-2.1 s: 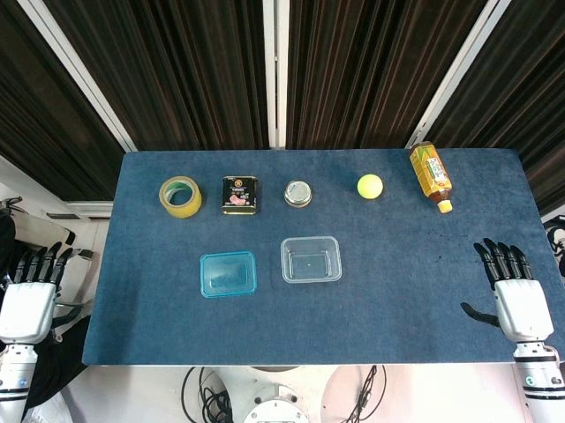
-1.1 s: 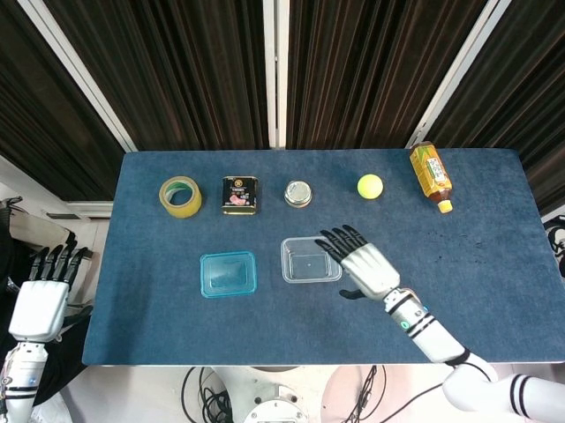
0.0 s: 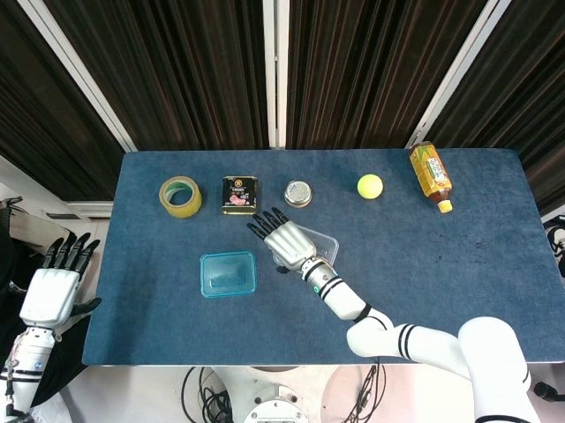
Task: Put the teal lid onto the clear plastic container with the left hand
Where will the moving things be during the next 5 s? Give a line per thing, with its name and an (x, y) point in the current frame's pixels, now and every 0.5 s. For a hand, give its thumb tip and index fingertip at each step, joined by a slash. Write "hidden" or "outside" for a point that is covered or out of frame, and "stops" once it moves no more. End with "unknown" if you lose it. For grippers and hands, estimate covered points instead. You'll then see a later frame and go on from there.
teal lid: (228, 274) (228, 274) (228, 274) (228, 274) (225, 269) (225, 268) (225, 268) (225, 268) (226, 268) (241, 264) (285, 253)
left robot hand: (101, 300)/(99, 240) (156, 291)/(174, 236) (205, 302)/(231, 249) (218, 301)/(247, 250) (209, 289)/(232, 237) (207, 289)/(229, 238) (209, 292)/(229, 241) (211, 292)/(230, 243) (212, 291)/(230, 243) (223, 286)/(245, 238) (261, 272)/(291, 227)
right robot hand: (277, 269)/(247, 225) (330, 265)/(308, 212) (411, 276)/(414, 214) (430, 281)/(440, 219) (433, 283)/(445, 221) (438, 285)/(450, 224) (440, 286)/(452, 226) (442, 288)/(456, 227) (444, 289)/(459, 228) (447, 289)/(465, 229) (453, 291)/(474, 230)

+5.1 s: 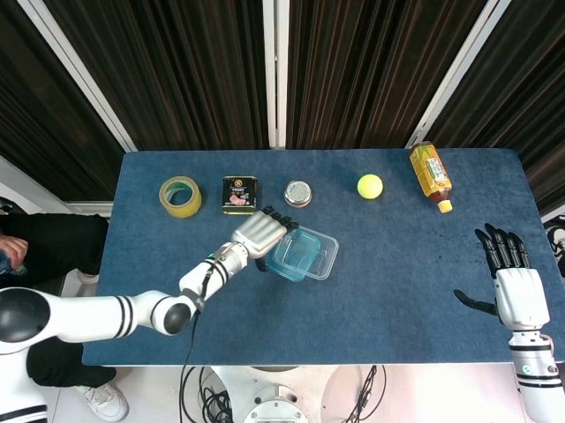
teal lid: (291, 252) (307, 253) (308, 252) (308, 252) (309, 252) (308, 252) stops
left robot hand: (266, 271)/(298, 226) (286, 269)/(316, 225) (291, 268)/(318, 224) (293, 268)/(318, 225) (295, 269)/(319, 226) (295, 269)/(319, 226) (294, 269)/(318, 225) (292, 270)/(318, 222) (275, 271)/(304, 228) (254, 287)/(283, 251) (255, 292)/(285, 257)

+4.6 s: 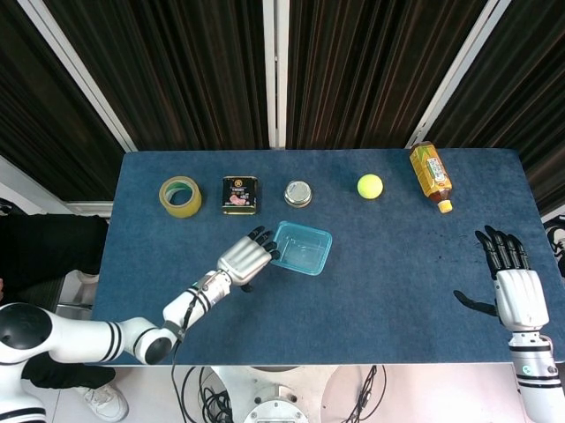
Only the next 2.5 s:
left robot hand: (250, 291)/(279, 256) (257, 292)/(287, 257) (261, 290)/(290, 255) (272, 275)/(299, 237) stops

